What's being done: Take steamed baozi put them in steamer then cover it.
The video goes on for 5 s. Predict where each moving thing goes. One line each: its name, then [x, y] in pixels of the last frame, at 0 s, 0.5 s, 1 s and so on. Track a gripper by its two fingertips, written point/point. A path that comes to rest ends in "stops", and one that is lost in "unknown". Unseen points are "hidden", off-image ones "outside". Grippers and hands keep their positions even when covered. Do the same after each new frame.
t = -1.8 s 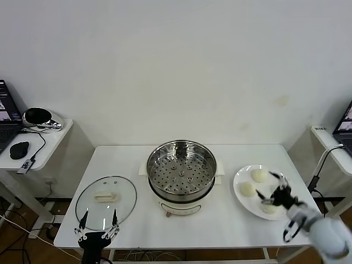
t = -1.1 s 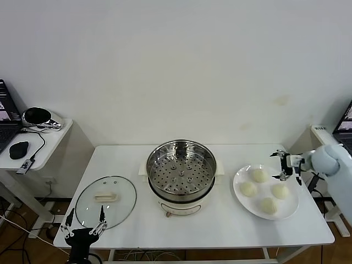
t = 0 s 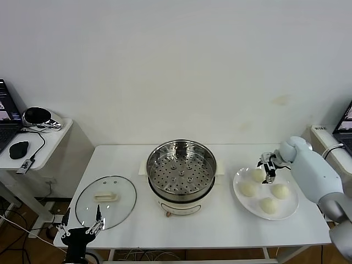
white baozi: [260, 175] [257, 165] [255, 155] [238, 147] [201, 142] [181, 148] [178, 155] stops
robot's right gripper: [260, 168]/[264, 183] [259, 170]/[262, 181] [260, 157]/[263, 168] [231, 128]/[236, 141] [187, 133]/[196, 144] [174, 149]/[186, 156] [173, 155]/[186, 159] [173, 152]/[191, 157] [188, 136]/[203, 151] [237, 147]/[247, 167] [255, 166]/[263, 185]

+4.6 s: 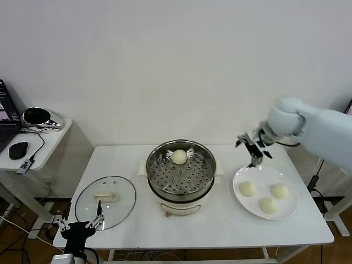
white baozi: [248, 189] [248, 189] [248, 189] [248, 189] [247, 185] [246, 162] [209, 141] [192, 151] [175, 161] [162, 168] [162, 168]
robot's left gripper: [71, 204]/[100, 201] [67, 206]/[96, 203] [66, 207]/[95, 205] [66, 208]/[95, 205] [67, 208]/[95, 205] [70, 204]/[98, 202] [68, 200]/[97, 198] [64, 200]/[94, 197] [65, 200]/[94, 198] [68, 200]/[97, 197] [71, 201]/[100, 199]
robot's right gripper: [243, 152]/[252, 171] [256, 169]/[263, 188] [250, 177]/[257, 195] [246, 181]/[252, 197] [247, 181]/[251, 192] [244, 153]/[247, 165] [203, 137]/[206, 151] [171, 152]/[172, 165] [163, 162]/[164, 175] [170, 152]/[173, 171] [220, 150]/[227, 170]

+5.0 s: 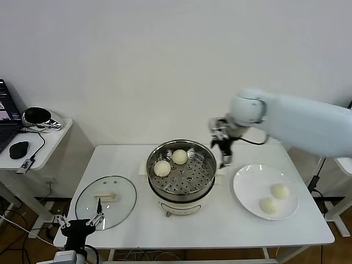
white baozi: [268, 205] [268, 205] [268, 205] [269, 205] [269, 204] [263, 183] [224, 145] [180, 161] [176, 177] [175, 180] [175, 180]
robot's left gripper: [71, 201]/[100, 199] [68, 206]/[97, 205] [67, 210]/[96, 208] [65, 210]/[95, 208] [65, 211]/[94, 209] [66, 208]/[95, 207] [64, 205]/[93, 204] [59, 205]/[90, 202] [58, 204]/[89, 201] [59, 205]/[89, 201] [59, 202]/[90, 199]
robot's right gripper: [220, 150]/[227, 170] [259, 172]/[267, 192] [272, 189]/[280, 209] [268, 195]/[275, 215] [268, 198]/[272, 212] [261, 175]/[265, 188] [219, 142]/[225, 154] [176, 158]/[187, 168] [171, 176]/[185, 182] [169, 179]/[187, 184] [180, 159]/[199, 170]

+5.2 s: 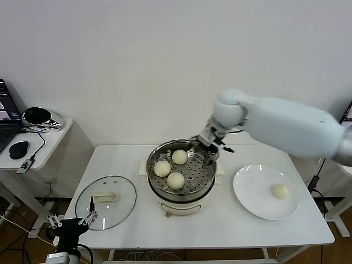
white baozi: [280, 191] [280, 191] [280, 191] [280, 191] [280, 191] [280, 187] [265, 180] [236, 172] [207, 164] [194, 162] [195, 166]
robot's left gripper: [61, 200]/[91, 198] [66, 200]/[96, 199] [67, 203]/[97, 202] [66, 204]/[96, 203] [67, 204]/[97, 203] [67, 204]/[97, 203] [69, 202]/[99, 201] [71, 200]/[100, 200] [67, 200]/[97, 199] stops
robot's right gripper: [194, 150]/[210, 166] [251, 151]/[259, 171] [281, 172]/[287, 191] [284, 181]/[288, 199] [282, 183]/[285, 199] [283, 185]/[285, 196] [275, 163]/[277, 175] [230, 141]/[232, 154] [201, 151]/[202, 164] [199, 161]/[200, 173] [199, 153]/[199, 173]

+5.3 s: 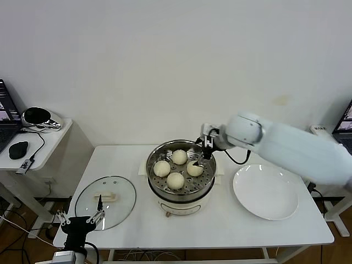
glass lid with cream handle: [106, 203] [106, 203] [106, 203] [106, 203] [106, 203] [106, 203] [106, 203] [104, 203] [93, 197] [93, 186] [121, 177]
robot's left gripper: [71, 197]/[100, 196] [75, 200]/[104, 198] [70, 199]/[98, 202] [89, 195]/[102, 207] [97, 188]/[102, 201] [100, 182]/[104, 195] [101, 178]/[105, 190] [102, 183]/[104, 188] [96, 181]/[97, 183] [76, 164]/[76, 165] [104, 149]/[105, 150]
robot's right gripper: [198, 146]/[196, 166] [200, 129]/[187, 147] [252, 154]/[231, 162] [307, 182]/[281, 182] [327, 195]/[299, 193] [330, 201]/[302, 198] [326, 203]/[298, 201] [324, 204]/[297, 201] [321, 200]/[294, 199] [315, 198]/[288, 198] [303, 197]/[277, 197]

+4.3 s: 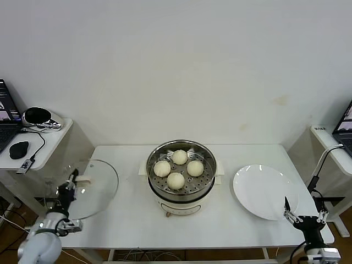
glass lid with cream handle: [81, 189] [110, 181] [138, 172] [167, 163] [172, 165] [178, 166] [181, 167] stops
robot's left gripper: [83, 174]/[84, 175] [86, 151]/[87, 153] [129, 145]/[130, 146] [159, 142]/[159, 144] [174, 143]/[174, 145] [178, 145]/[179, 147] [180, 146]/[180, 148] [178, 144]/[180, 156] [151, 160]/[165, 177] [104, 200]/[130, 204] [94, 226]/[119, 224]
robot's right gripper: [318, 199]/[291, 198] [308, 197]/[281, 197] [298, 197]/[272, 198] [293, 199]/[268, 201] [291, 200]/[266, 202] [290, 200]/[266, 203] [290, 201]/[265, 204] [287, 202]/[263, 205] [282, 202]/[259, 206] [269, 206]/[247, 211] [264, 214]/[242, 220]

